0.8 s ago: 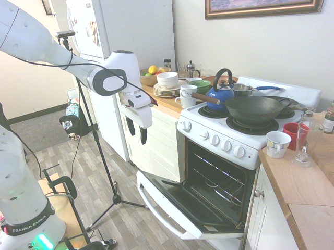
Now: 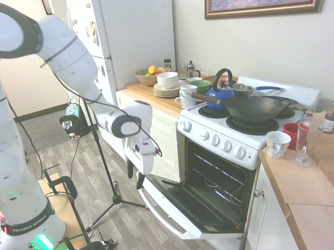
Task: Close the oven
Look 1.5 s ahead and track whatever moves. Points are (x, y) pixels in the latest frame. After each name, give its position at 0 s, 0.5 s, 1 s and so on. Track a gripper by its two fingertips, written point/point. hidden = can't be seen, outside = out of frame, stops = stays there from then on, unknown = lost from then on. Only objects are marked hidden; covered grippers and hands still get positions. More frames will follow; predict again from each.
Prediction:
white oven door: (189, 207) (189, 207) (190, 206) (204, 198)
robot gripper: (130, 178)/(138, 189) (133, 213)/(142, 226) (147, 212)/(155, 225) (159, 180)/(168, 191)

